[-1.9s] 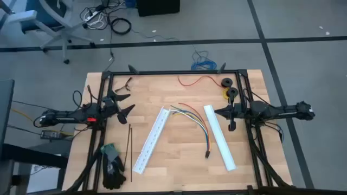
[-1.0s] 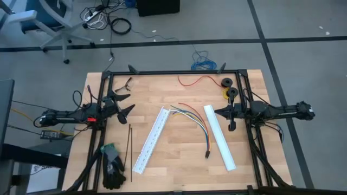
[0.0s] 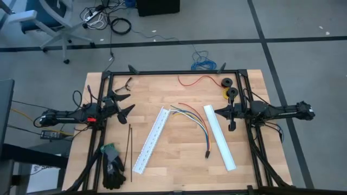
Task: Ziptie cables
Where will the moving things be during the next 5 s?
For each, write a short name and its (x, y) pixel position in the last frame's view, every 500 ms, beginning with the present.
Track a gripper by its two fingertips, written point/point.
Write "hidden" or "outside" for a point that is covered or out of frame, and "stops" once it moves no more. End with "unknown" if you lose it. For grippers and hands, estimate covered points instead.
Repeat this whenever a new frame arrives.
robot's right gripper: (215, 111)/(215, 111) (215, 111)/(215, 111) (215, 111)/(215, 111) (215, 111)/(215, 111) (215, 111)/(215, 111) (215, 111)/(215, 111) (215, 111)/(215, 111) (214, 111)/(214, 111) (203, 113)/(203, 113) (174, 112)/(174, 112) (154, 118)/(153, 117)

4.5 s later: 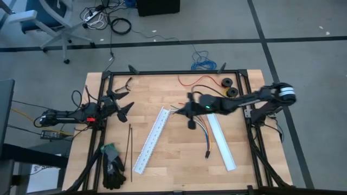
white slotted cable duct: (152, 140) (152, 140) (152, 140) (151, 132) (149, 118) (160, 102) (164, 97) stops
black zip tie: (131, 154) (131, 154) (131, 154) (128, 153) (123, 151) stops
black zip tie: (127, 148) (127, 148) (127, 148) (124, 149) (117, 151) stops
robot's left gripper: (129, 93)/(134, 103) (130, 95)/(135, 104) (132, 97)/(136, 106) (132, 97)/(136, 106) (132, 97)/(136, 106) (132, 97)/(136, 106) (133, 99)/(137, 107) (135, 101)/(139, 109) (138, 108)/(139, 113) (137, 118)/(137, 123) (135, 134)/(135, 139)
robot's right gripper: (174, 112)/(174, 112) (154, 118)/(153, 117) (153, 128)/(151, 125) (158, 122)/(157, 121) (162, 108)/(162, 108) (176, 93)/(176, 93) (180, 94)/(180, 91) (179, 88)/(179, 85) (182, 109)/(182, 105) (189, 121)/(189, 117) (189, 127)/(190, 124)

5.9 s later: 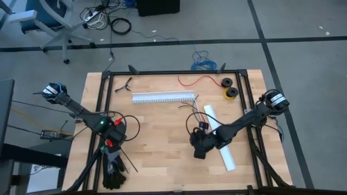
black zip tie: (123, 151) (123, 151) (123, 151) (139, 152) (155, 153) (155, 153) (155, 153) (155, 153) (155, 153) (156, 153) (158, 154)
black zip tie: (117, 151) (117, 151) (117, 151) (133, 151) (149, 151) stops
robot's left gripper: (112, 136)/(114, 140) (111, 136)/(111, 141) (107, 138)/(108, 143) (137, 138)/(137, 141) (163, 129)/(164, 132) (154, 120)/(156, 123) (155, 131)/(156, 133) (160, 138)/(162, 141) (167, 139)/(169, 143) (161, 135)/(165, 138) (163, 137)/(165, 138)
robot's right gripper: (192, 142)/(193, 138) (196, 151)/(196, 147) (195, 155)/(195, 150) (194, 154)/(195, 150) (193, 154)/(194, 150) (194, 150)/(195, 146) (187, 149)/(187, 145) stops

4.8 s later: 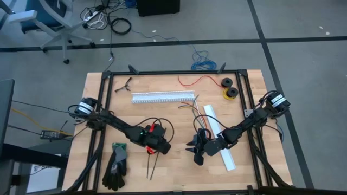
black zip tie: (158, 154) (158, 155) (159, 155) (159, 153) (157, 148) (158, 141) (161, 132) (163, 124) (163, 120) (164, 115) (163, 120)
black zip tie: (149, 151) (149, 151) (149, 151) (149, 151) (149, 151) (152, 150) (155, 150) (159, 150) stops
robot's left gripper: (162, 137)/(166, 140) (164, 138)/(165, 139) (165, 138)/(168, 141) (164, 137)/(166, 139) (168, 135)/(168, 135) (172, 128)/(172, 128) (167, 116)/(167, 116) (168, 111)/(168, 111) (168, 104)/(168, 104) (167, 101)/(167, 101) (169, 109)/(169, 109)
robot's right gripper: (186, 150)/(186, 146) (186, 150)/(186, 146) (186, 150)/(186, 146) (186, 150)/(186, 147) (184, 148)/(184, 144) (184, 140)/(185, 136) (181, 127)/(180, 124) (180, 122)/(180, 119) (180, 122)/(180, 118) (176, 122)/(176, 118) (175, 112)/(176, 108)

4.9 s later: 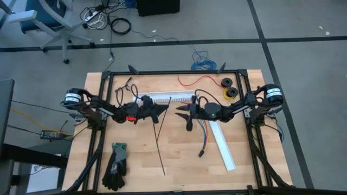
black zip tie: (163, 120) (163, 123) (163, 122) (165, 122) (165, 123) (166, 124) (172, 126) (177, 128) stops
robot's left gripper: (169, 107)/(169, 107) (169, 110)/(169, 110) (171, 110)/(171, 110) (173, 111)/(173, 111) (172, 111)/(173, 111) (173, 112)/(173, 112) stops

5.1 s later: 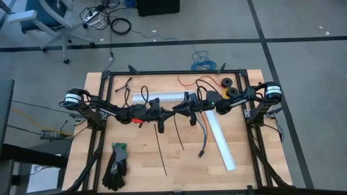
black zip tie: (177, 128) (177, 129) (176, 129) (176, 130) (177, 131) (176, 134) (174, 135) (173, 133) (173, 129) stops
robot's left gripper: (175, 113)/(175, 113) (175, 114)/(175, 114) (175, 114)/(175, 114) (176, 112)/(176, 113) (176, 112)/(176, 113) (176, 113)/(176, 114) (175, 117)/(175, 117) (175, 111)/(175, 111) (174, 107)/(174, 107) (174, 105)/(174, 105) (173, 103)/(173, 103)
robot's right gripper: (173, 110)/(173, 108) (174, 110)/(173, 107) (174, 109)/(174, 109) (174, 110)/(174, 110) (173, 112)/(173, 112) (174, 113)/(173, 111) (177, 112)/(176, 108) (184, 119)/(184, 115) (177, 126)/(176, 123) (173, 135)/(172, 133) (176, 141)/(174, 140)

